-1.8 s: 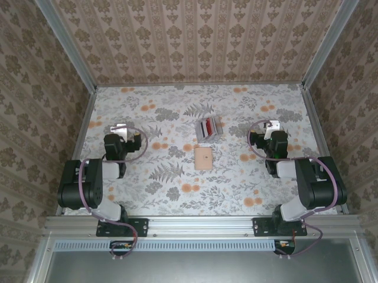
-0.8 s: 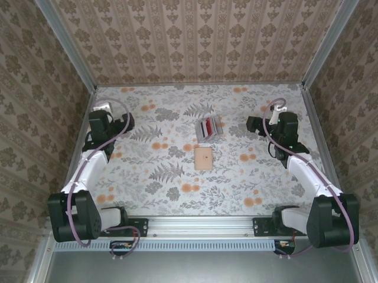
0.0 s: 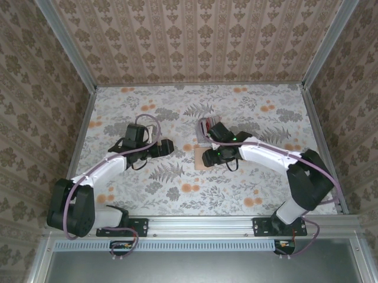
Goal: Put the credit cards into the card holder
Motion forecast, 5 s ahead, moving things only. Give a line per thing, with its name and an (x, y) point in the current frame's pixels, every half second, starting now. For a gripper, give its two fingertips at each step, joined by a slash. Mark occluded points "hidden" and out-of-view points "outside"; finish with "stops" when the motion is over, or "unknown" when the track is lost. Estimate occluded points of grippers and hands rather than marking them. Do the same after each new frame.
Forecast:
tan card holder wallet: (203, 159) (203, 159) (203, 159) (200, 157) (197, 156) (195, 155) (193, 154) (192, 154) (191, 155) stops
robot's left gripper: (155, 150)/(171, 147) (156, 151)/(173, 147) (159, 149)/(175, 145) (160, 146)/(175, 142) (167, 146)/(180, 141) (174, 151)/(184, 146) (177, 155)/(189, 151) (179, 155)/(190, 152) (182, 155)/(184, 155) (179, 158)/(180, 158) (179, 159)/(180, 159)
robot's right gripper: (207, 161)/(219, 158) (201, 158)/(208, 154) (203, 160)/(210, 156) (207, 157)/(207, 157) (203, 148)/(203, 148) (199, 148)/(199, 148) (199, 145)/(199, 145) (198, 145)/(198, 145) (204, 145)/(204, 145) (212, 150)/(217, 151) (199, 153)/(206, 153)

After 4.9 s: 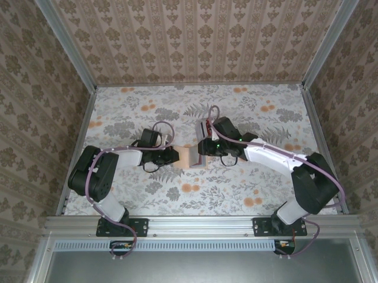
robot's left gripper: (179, 159)/(180, 159) (179, 160)/(180, 159) (180, 159)/(181, 159) (180, 161)/(181, 160) (170, 160)/(177, 157) (167, 152)/(174, 150) (174, 136)/(181, 133) (192, 132)/(198, 130) (197, 136)/(203, 133) stops
robot's right gripper: (200, 149)/(207, 149) (197, 156)/(204, 157) (186, 154)/(194, 155) (188, 152)/(196, 153) (191, 157)/(200, 158) (198, 157)/(206, 158) (212, 125)/(220, 126) (211, 123)/(219, 125) (206, 124)/(215, 125) stops

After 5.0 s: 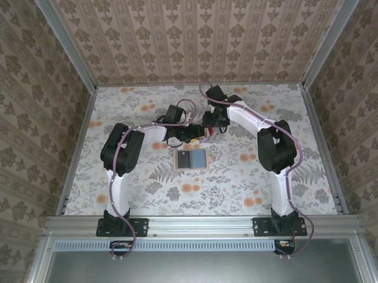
black credit card: hidden hidden hidden hidden hidden hidden hidden (218, 122) (221, 117) (218, 112) (208, 109)
robot's left gripper: (199, 138)/(205, 135) (199, 138)/(205, 135) (199, 138)/(205, 135) (199, 138)/(205, 135) (200, 138)/(205, 135) (200, 139)/(206, 136) (200, 139)/(206, 136) (200, 139)/(206, 136) (201, 138)/(207, 135) (201, 121)/(206, 117) (204, 113)/(207, 110)
robot's right gripper: (207, 125)/(216, 125) (206, 123)/(216, 122) (209, 122)/(215, 122) (214, 122)/(215, 122) (215, 120)/(216, 120) (214, 122)/(215, 122) (216, 122)/(216, 122) (219, 118)/(220, 118) (226, 115)/(226, 115) (222, 109)/(222, 109) (214, 107)/(214, 107)

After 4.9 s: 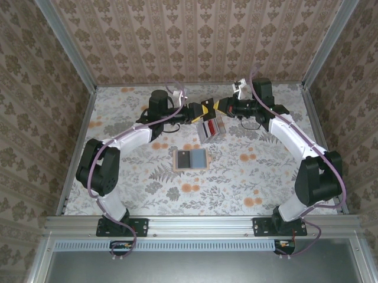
black credit card: (208, 109) (206, 108) (206, 108) (201, 127) (198, 141) (196, 154) (195, 158) (193, 157) (191, 156) stops
robot's left gripper: (203, 115)/(207, 111) (206, 110)/(206, 110) (205, 110)/(205, 109) (189, 121)/(191, 119) (171, 152)/(175, 150) (171, 161)/(175, 160) stops
robot's right gripper: (215, 107)/(215, 107) (212, 107)/(215, 110) (209, 107)/(210, 108) (206, 120)/(206, 120) (198, 158)/(198, 158) (197, 158)/(197, 158) (197, 156)/(197, 156) (196, 155)/(196, 155) (194, 154)/(194, 154) (194, 154)/(194, 154) (191, 156)/(191, 156)

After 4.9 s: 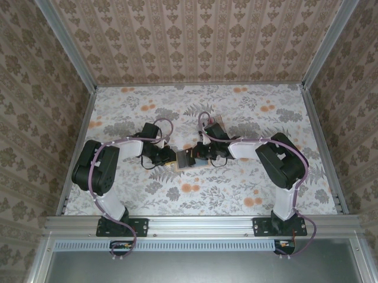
black credit card: (190, 157) (188, 158) (187, 159) (187, 161) (187, 165) (188, 167) (193, 162) stops
robot's left gripper: (173, 162)/(176, 161) (174, 162)/(176, 161) (173, 161)/(177, 159) (174, 138)/(178, 136) (179, 153)/(182, 152) (174, 171)/(178, 170) (181, 173)/(185, 172) (174, 166)/(179, 164) (166, 154)/(173, 151) (182, 135)/(188, 132) (196, 134)/(202, 132)
robot's right gripper: (192, 156)/(192, 156) (186, 157)/(186, 157) (187, 161)/(193, 160) (202, 168)/(208, 167) (207, 170)/(213, 170) (193, 155)/(199, 154) (180, 151)/(185, 150) (179, 140)/(184, 140) (200, 122)/(207, 122) (212, 121)/(221, 122) (210, 121)/(219, 122)

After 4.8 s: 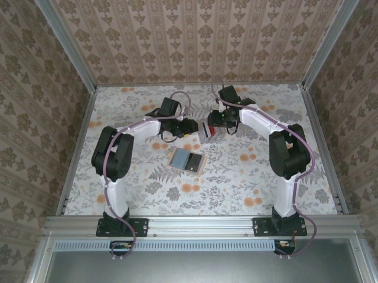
robot's left gripper: (192, 133)/(198, 131) (198, 136)/(204, 134) (199, 136)/(205, 134) (199, 136)/(205, 134) (199, 136)/(205, 134) stops
robot's right gripper: (211, 123)/(220, 124) (210, 124)/(219, 124) (210, 124)/(218, 124) (210, 122)/(218, 122) (212, 123)/(221, 123) (211, 125)/(219, 125) (212, 124)/(219, 124) (213, 123)/(218, 123) (219, 121)/(220, 121) (222, 120)/(223, 120) (220, 123)/(221, 123)

